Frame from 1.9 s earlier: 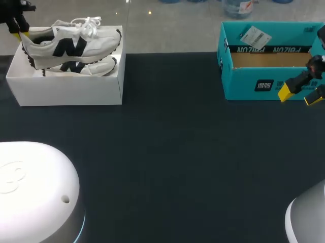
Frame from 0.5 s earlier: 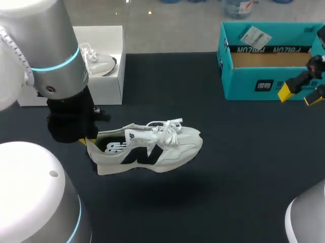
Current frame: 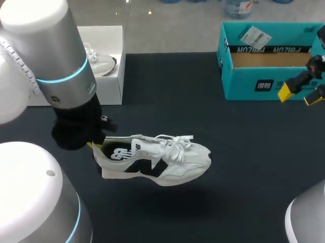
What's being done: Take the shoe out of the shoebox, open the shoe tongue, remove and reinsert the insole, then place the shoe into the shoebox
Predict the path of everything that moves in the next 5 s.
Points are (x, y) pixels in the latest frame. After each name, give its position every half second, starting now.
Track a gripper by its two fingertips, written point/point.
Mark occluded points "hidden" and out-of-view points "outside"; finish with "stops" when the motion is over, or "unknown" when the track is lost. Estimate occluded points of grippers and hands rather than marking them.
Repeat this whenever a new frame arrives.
white and black sneaker: (151, 160) (157, 159) (159, 158) (166, 165) (171, 172) (172, 180) (170, 185) stops
robot's left gripper: (99, 146)/(96, 146) (106, 146)/(103, 145) (107, 145)/(104, 144) (118, 148)/(115, 148) (123, 161)/(120, 161) (125, 170)/(122, 170) (126, 176)/(121, 175) (134, 159)/(106, 160) (96, 150)/(66, 161) (83, 154)/(55, 167) (79, 156)/(57, 179)

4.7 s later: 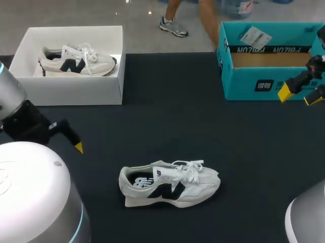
robot's left gripper: (80, 152)/(53, 169) (80, 158)/(61, 184) (76, 159)/(60, 187) (76, 159)/(59, 188) (77, 164)/(62, 193) (82, 171)/(71, 200) (82, 175)/(73, 203) (82, 174)/(74, 202) (92, 175)/(86, 203) (112, 177)/(108, 205) (118, 175)/(116, 201)

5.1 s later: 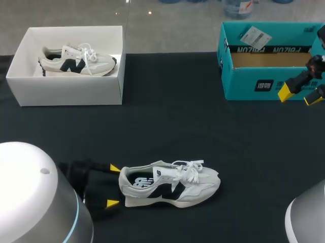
robot's left gripper: (119, 175)/(117, 202) (126, 174)/(124, 201) (130, 172)/(128, 198) (132, 172)/(129, 198) (133, 175)/(131, 200) (135, 176)/(134, 198) stops
robot's right gripper: (281, 100)/(304, 102) (281, 100)/(304, 102) (281, 100)/(304, 102) (281, 100)/(304, 102) (281, 100)/(304, 102) (281, 100)/(304, 102) (281, 100)/(304, 102) (280, 98)/(303, 101) (236, 136)/(267, 139) (209, 152)/(241, 153) (204, 151)/(237, 151)

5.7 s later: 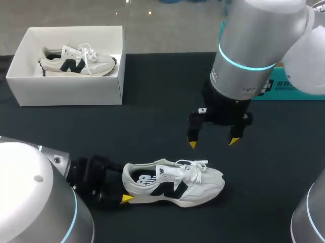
robot's right gripper: (195, 146)/(227, 143) (174, 153)/(205, 149) (155, 159)/(185, 155) (141, 166)/(170, 164) (142, 166)/(172, 163) (148, 166)/(178, 165) (145, 174)/(175, 171) (150, 180)/(178, 176) (163, 177)/(173, 175) (179, 176)/(180, 176) (174, 167)/(186, 165)

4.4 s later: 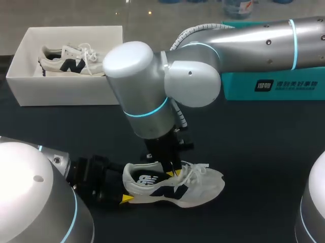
robot's right gripper: (175, 176)/(176, 176) (176, 169)/(188, 167) (163, 167)/(179, 164) (166, 170)/(175, 168) (186, 164)/(186, 164) (203, 166)/(204, 165) (206, 163)/(212, 163) (190, 152)/(220, 152) (166, 141)/(195, 129) (164, 148)/(183, 125) (154, 151)/(162, 125)

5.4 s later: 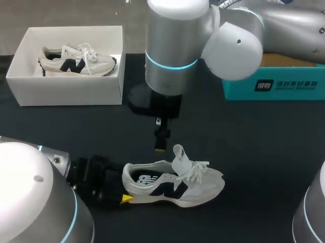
robot's right gripper: (160, 150)/(163, 125) (157, 149)/(159, 142) (148, 162)/(148, 162) (149, 161)/(149, 161) (150, 169)/(150, 169) (155, 170)/(155, 170) (156, 171)/(156, 171) (157, 176)/(157, 176) (158, 179)/(160, 171) (159, 180)/(161, 171) (154, 191)/(157, 183)

